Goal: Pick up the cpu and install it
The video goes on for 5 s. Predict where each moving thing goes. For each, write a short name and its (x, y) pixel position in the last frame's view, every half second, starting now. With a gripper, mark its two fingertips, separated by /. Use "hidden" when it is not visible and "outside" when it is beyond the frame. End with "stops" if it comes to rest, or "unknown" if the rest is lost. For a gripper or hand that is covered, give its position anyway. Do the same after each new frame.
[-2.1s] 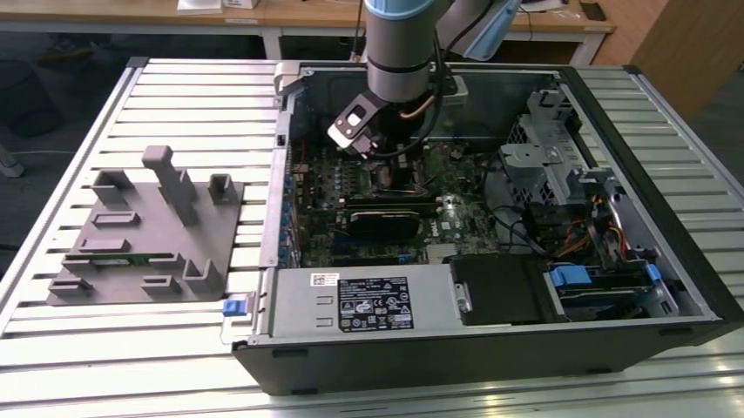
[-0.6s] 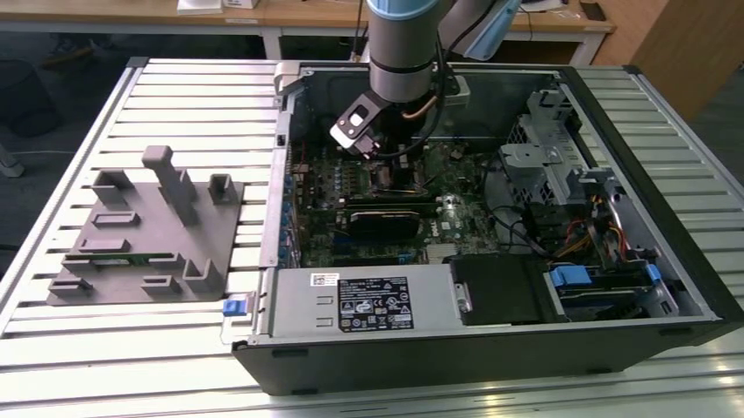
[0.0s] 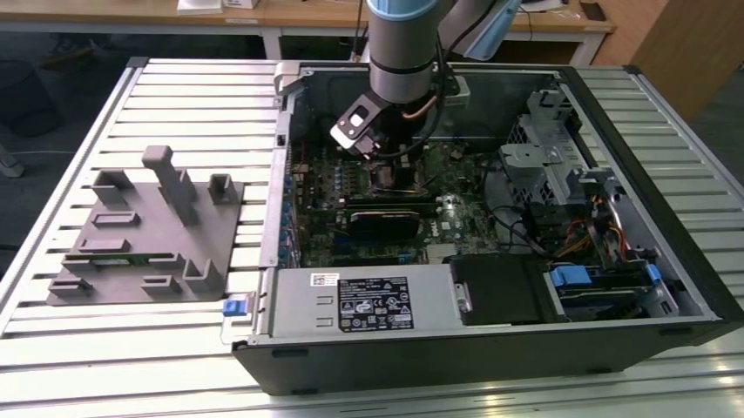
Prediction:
gripper: (398, 194)/(393, 170) (398, 192)/(393, 168) (398, 189)/(394, 165) (398, 186)/(394, 167) (397, 181)/(396, 173) (396, 177)/(396, 177) stops

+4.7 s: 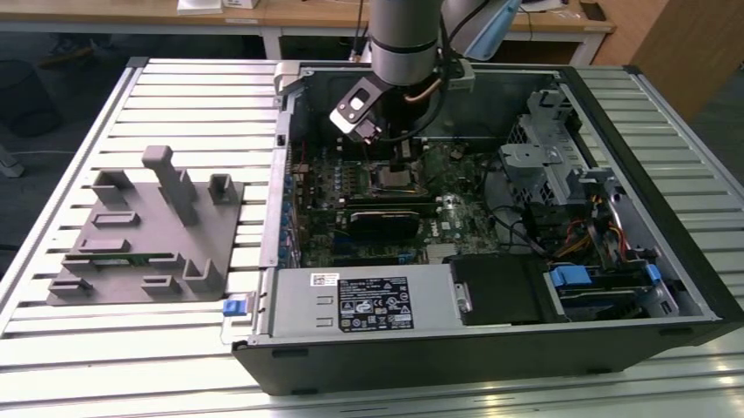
gripper: (397, 173)/(397, 173) (397, 172)/(397, 172) (397, 172)/(397, 171) (397, 171)/(397, 171) (397, 168)/(397, 168) (398, 164)/(398, 163) (399, 158)/(399, 158) (400, 150)/(400, 150) stops

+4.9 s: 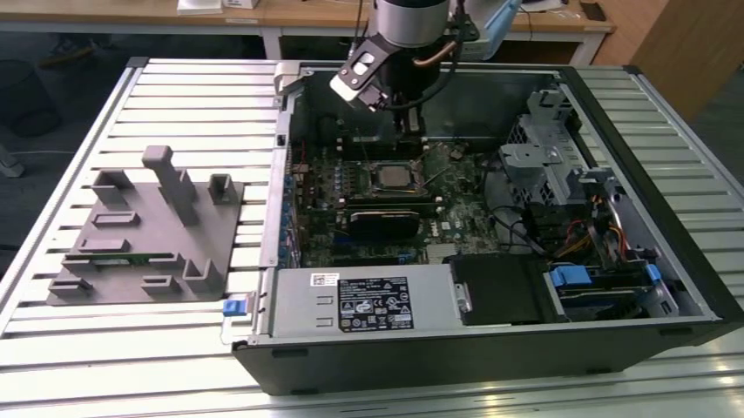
gripper: (402, 153)/(402, 153) (409, 153)/(408, 153) (412, 151)/(411, 151) (417, 150)/(417, 149) (424, 150)/(424, 149) (428, 151)/(428, 151) (430, 153)/(430, 153) (434, 154)/(434, 153) (437, 156)/(437, 155) (443, 156)/(443, 156) (448, 156)/(448, 156)

